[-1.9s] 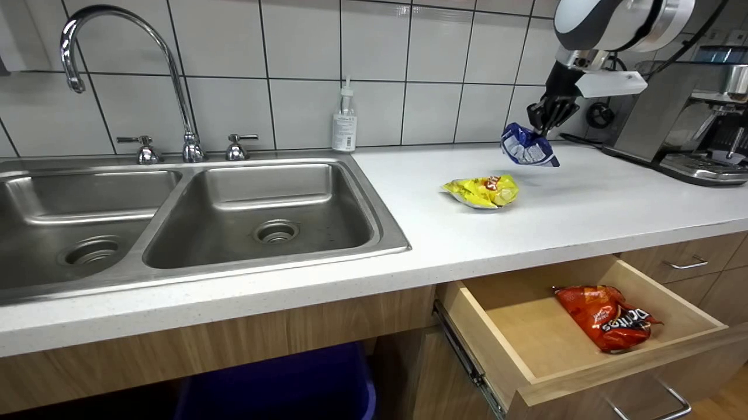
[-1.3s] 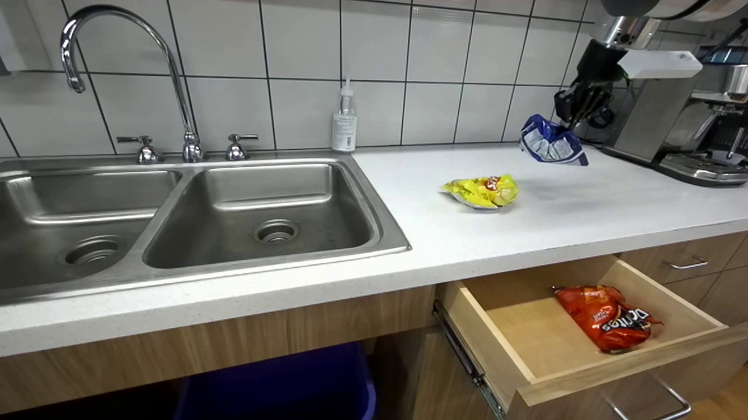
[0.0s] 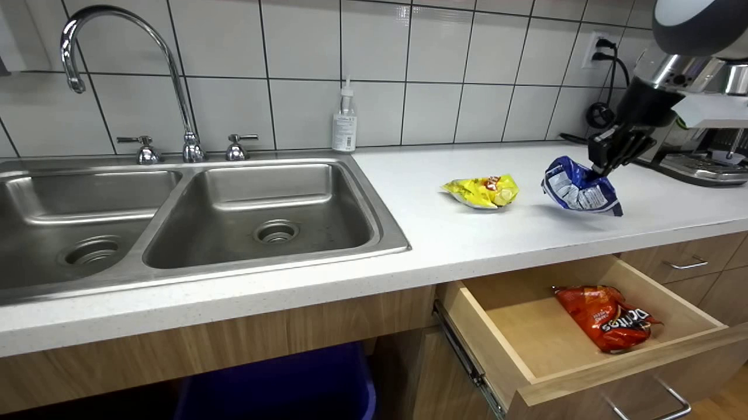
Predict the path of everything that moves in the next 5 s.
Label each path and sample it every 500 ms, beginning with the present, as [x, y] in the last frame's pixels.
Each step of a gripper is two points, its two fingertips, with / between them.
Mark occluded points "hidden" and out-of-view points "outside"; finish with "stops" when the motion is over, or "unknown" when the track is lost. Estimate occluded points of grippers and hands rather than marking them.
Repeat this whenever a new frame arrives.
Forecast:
blue Doritos bag: [581, 188] [590, 195] [602, 207] [614, 229] [626, 253] [627, 273] [618, 288] [606, 309] [593, 330] [588, 338] [589, 338]
gripper: [594, 183]/[593, 183] [604, 187]/[604, 187] [616, 201]/[616, 201] [630, 223]/[629, 224] [642, 247]/[642, 247] [641, 266]/[641, 266] [631, 279]/[630, 279] [624, 283]/[623, 283] [624, 283]/[615, 288] [632, 272]/[605, 287] [626, 251]/[596, 267]

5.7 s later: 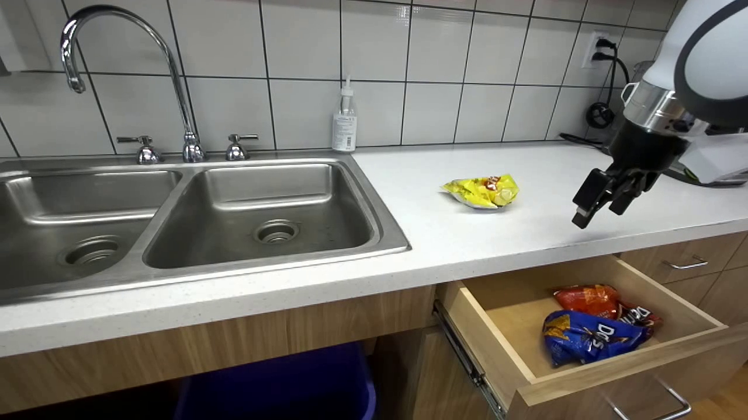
gripper: [612, 211]/[580, 225] [589, 186]/[557, 198] [564, 166]/[533, 177] [544, 161]/[516, 173] [545, 162]/[517, 173] [542, 161]/[516, 173] [526, 158]/[508, 172] [518, 155]/[507, 171] [507, 161]/[501, 180] [496, 164]/[491, 183] [492, 172]/[489, 182]

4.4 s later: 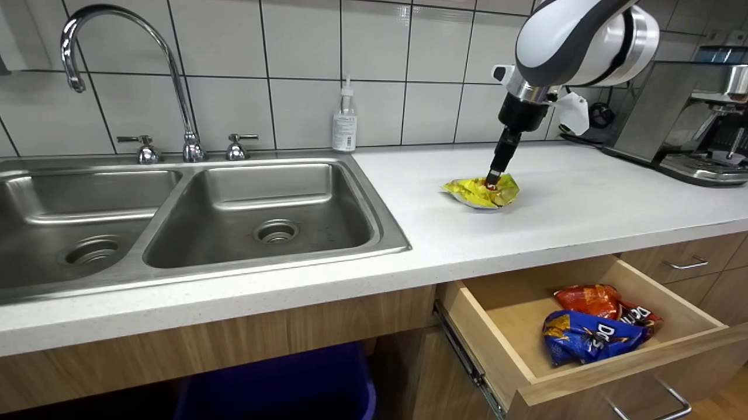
yellow Lay's chip bag: [482, 191] [482, 190] [483, 183] [485, 176] [486, 169] [494, 173] [508, 181] [530, 189] [547, 207] [565, 226] [578, 250]
gripper: [497, 164]/[492, 183] [493, 171]/[489, 183] [490, 178]/[490, 178] [491, 176]/[491, 176] [494, 161]/[494, 162] [502, 165]/[502, 165] [517, 171]/[517, 171] [539, 178]/[539, 178] [557, 195]/[557, 195] [576, 213]/[576, 213] [589, 235]/[589, 235]

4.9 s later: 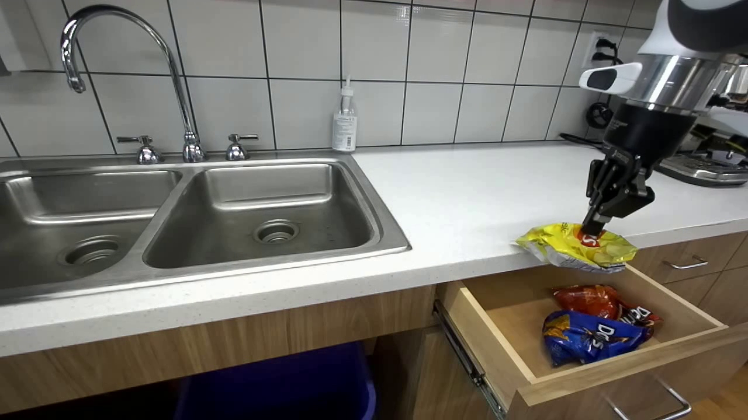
yellow Lay's chip bag: [577, 247] [585, 265] [593, 282] [595, 292] [582, 296] [562, 319] [545, 346] stops
gripper: [587, 232]/[588, 232] [596, 248]/[596, 248] [605, 266]/[606, 266] [604, 274]/[604, 274] [589, 277]/[589, 278] [574, 275]/[582, 287] [565, 255]/[588, 290] [558, 235]/[577, 273] [564, 212]/[576, 245] [568, 204]/[577, 235] [568, 205]/[577, 235]

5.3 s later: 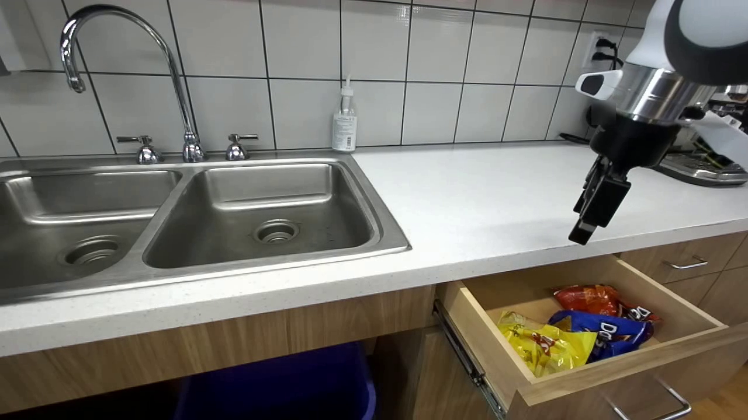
gripper: [578, 213]/[577, 241] [599, 219]/[576, 239] [632, 223]/[600, 239] [635, 224]/[603, 240] [640, 233]/[606, 247] [653, 238]/[618, 250] [685, 265]/[650, 276] [712, 291]/[679, 304] [735, 320]/[701, 334] outside/[728, 362] outside/[744, 391]

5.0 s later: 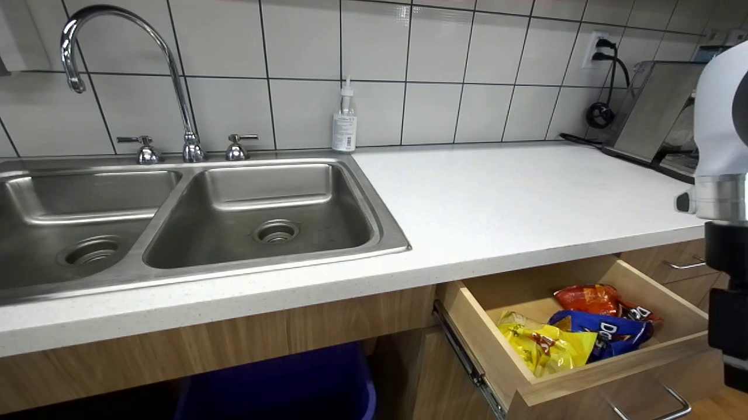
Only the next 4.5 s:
blue Doritos bag: [598, 336] [598, 336] [598, 336] [586, 324] [575, 315] [570, 311] [564, 306] [562, 305] [553, 296] [544, 289]
yellow Lay's chip bag: [545, 346] [545, 346] [545, 346] [532, 333] [524, 323] [519, 319] [515, 314] [513, 313] [505, 303] [498, 296]
red Doritos bag: [605, 312] [605, 312] [605, 312] [592, 299] [581, 292] [574, 287] [569, 284] [567, 282] [558, 275] hidden
wooden drawer with metal handle: [587, 341] [587, 341] [587, 341] [573, 333] [562, 327] [557, 323] [551, 320] [549, 319] [540, 311] [532, 305]
gripper: outside/[744, 391] outside/[731, 415] [710, 385]/[684, 413] [678, 364]/[649, 390] [658, 350]/[625, 370] [649, 342]/[613, 359] [639, 331]/[602, 346] [639, 330]/[601, 344] [627, 313]/[587, 324] [615, 298]/[577, 308]

